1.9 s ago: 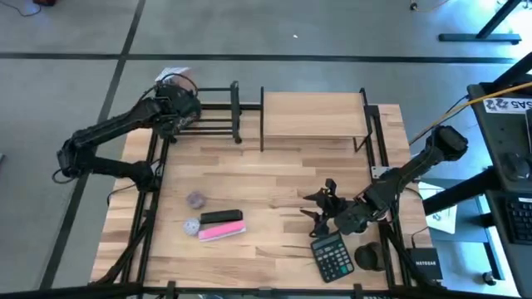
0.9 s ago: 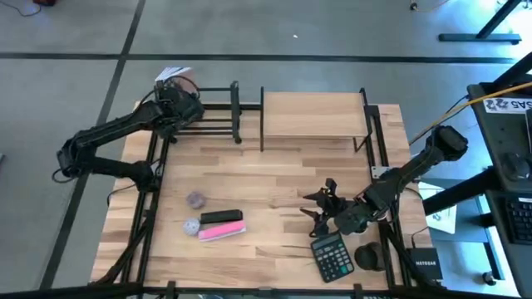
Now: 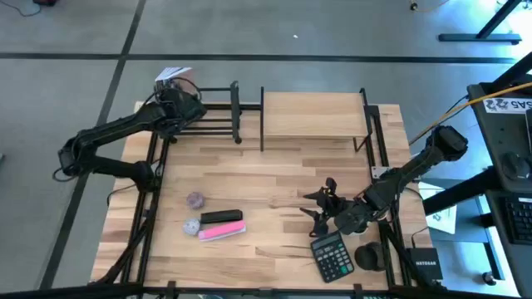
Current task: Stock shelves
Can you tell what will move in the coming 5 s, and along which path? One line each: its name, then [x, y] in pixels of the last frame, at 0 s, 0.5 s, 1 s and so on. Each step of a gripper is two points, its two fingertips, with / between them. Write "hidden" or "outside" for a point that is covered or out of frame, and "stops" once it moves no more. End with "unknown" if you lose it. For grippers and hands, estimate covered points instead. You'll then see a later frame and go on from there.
Acadia illustrated book: [178, 100] [184, 99] [188, 100] [188, 100] [188, 101] [188, 101] [189, 101] [193, 104] [196, 104] [202, 98] [214, 85]
left gripper: [180, 95]/[160, 82] [183, 95]/[160, 81] [176, 90]/[161, 82] [186, 92]/[171, 85] [196, 94]/[181, 89] [204, 96]/[189, 91] [202, 95]/[188, 90] [199, 93]/[190, 90] [198, 91]/[192, 89] [202, 89]/[198, 86] [214, 86]/[211, 81]

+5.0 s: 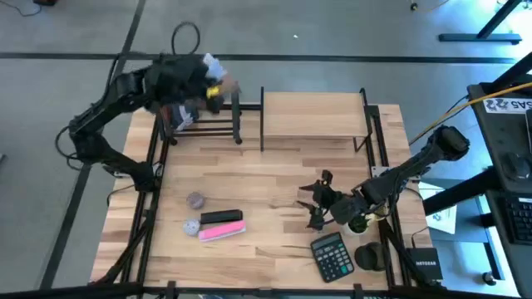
Acadia illustrated book: [214, 85] [243, 133] [273, 181] [279, 201] [280, 209] [282, 198] stops
left gripper: [214, 86]/[211, 81] [236, 136]/[233, 124] [257, 186]/[256, 167] [260, 191]/[256, 178] [258, 189]/[250, 181] [250, 195]/[242, 185] [231, 169]/[217, 156] [212, 137]/[188, 101] [228, 134]/[210, 101] [230, 136]/[210, 118] [214, 130]/[194, 117]
right gripper: [297, 201]/[298, 188] [303, 199]/[306, 187] [309, 198]/[314, 185] [303, 209]/[307, 200] [295, 218]/[297, 212] [289, 204]/[289, 199] [285, 204]/[286, 198] stops

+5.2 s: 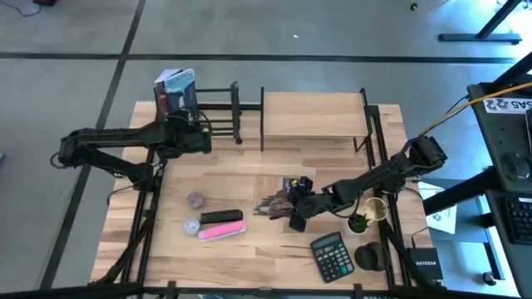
blue book: [183, 101] [183, 101] [186, 102] [199, 107] [205, 119] stops
pink book: [175, 100] [175, 100] [174, 99] [173, 99] [178, 101] [188, 105] [197, 110] [205, 114] stops
left gripper: [202, 123]/[183, 108] [195, 112]/[175, 99] [192, 104]/[172, 94] [200, 102]/[178, 95] [205, 110]/[186, 99] [213, 115]/[200, 102] [221, 120]/[213, 106] [227, 125]/[225, 108] [230, 125]/[229, 110] [226, 123]/[221, 112] [226, 121]/[217, 113]
right gripper: [283, 204]/[283, 199] [283, 204]/[283, 199] [283, 204]/[283, 199] [283, 204]/[283, 199] [282, 204]/[283, 198] [282, 204]/[282, 197] [281, 204]/[282, 196] [278, 203]/[279, 194] [266, 199]/[267, 190] [265, 184]/[265, 171] [265, 174]/[266, 162]

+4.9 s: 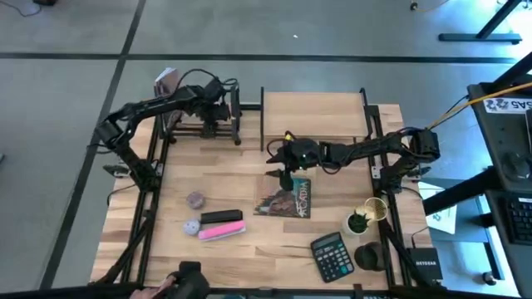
Acadia illustrated book: [167, 99] [167, 99] [170, 101] [174, 103] [175, 103] [176, 104] [177, 104] [178, 105] [181, 102] [183, 100] [186, 98]
blue book: [205, 119] [205, 119] [208, 123] [209, 126] [208, 128] [208, 129] [208, 129] [209, 129] [211, 128] [214, 126] [216, 124]
pink book: [205, 114] [205, 114] [210, 117] [214, 120] [215, 121] [216, 122] [216, 122] [217, 123] [220, 122] stops
black book rack: [199, 115] [200, 115] [201, 120] [203, 125] [203, 127] [204, 128] [204, 128] [205, 128] [208, 126] [211, 123] [214, 118]
left gripper: [226, 121]/[218, 113] [224, 121]/[216, 113] [224, 123]/[215, 115] [224, 125]/[214, 117] [225, 130]/[219, 119] [227, 134]/[223, 121] [229, 138]/[229, 122] [232, 139]/[234, 122] [236, 136]/[238, 121] [239, 134]/[240, 119] [242, 131]/[242, 118]

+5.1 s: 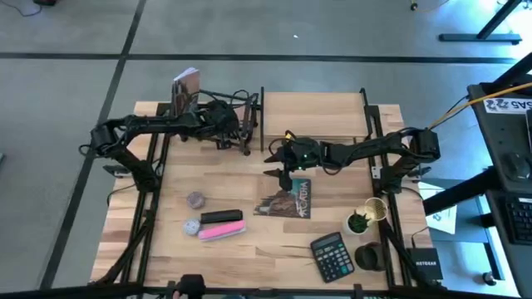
Acadia illustrated book: [186, 97] [186, 97] [190, 102] [187, 107] [184, 116] [184, 122] stops
blue book: [217, 124] [217, 124] [219, 128] [219, 130] [219, 136] [219, 140] [219, 141] stops
pink book: [223, 120] [223, 120] [223, 124] [223, 126] [223, 129] stops
black book rack: [214, 117] [214, 117] [216, 122] [216, 127] [216, 133] [216, 137] [216, 139] stops
left gripper: [243, 130]/[243, 117] [243, 131]/[243, 118] [247, 141]/[247, 130] [236, 144]/[236, 132] [234, 148]/[234, 136] [237, 152]/[237, 140] [238, 154]/[238, 142] [234, 153]/[234, 140] [221, 146]/[219, 132] [208, 140]/[205, 123] [201, 137]/[194, 121]

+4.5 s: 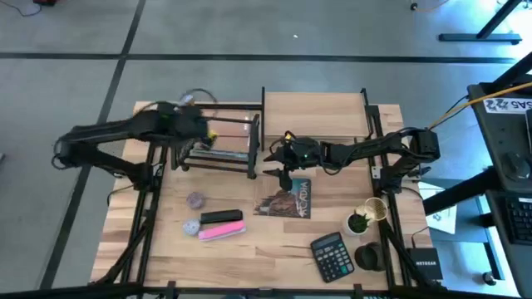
Acadia illustrated book: [184, 125] [184, 125] [184, 125] [184, 125] [187, 124] [190, 123] [193, 125] [194, 124] [209, 121] [224, 119] [239, 126]
left gripper: [208, 140]/[205, 123] [201, 137]/[194, 121] [195, 134]/[184, 119] [192, 130]/[179, 116] [194, 129]/[183, 118] [196, 127]/[187, 119] [197, 125]/[192, 121] [197, 124]/[193, 120] [203, 119]/[199, 115] [208, 114]/[206, 111] [219, 120]/[216, 117]
right gripper: [263, 172]/[263, 160] [262, 172]/[263, 160] [262, 171]/[262, 160] [262, 171]/[262, 159] [261, 169]/[262, 158] [261, 168]/[263, 156] [261, 168]/[263, 156] [261, 168]/[263, 156] [263, 171]/[264, 160] [265, 175]/[266, 164] [270, 181]/[270, 172]

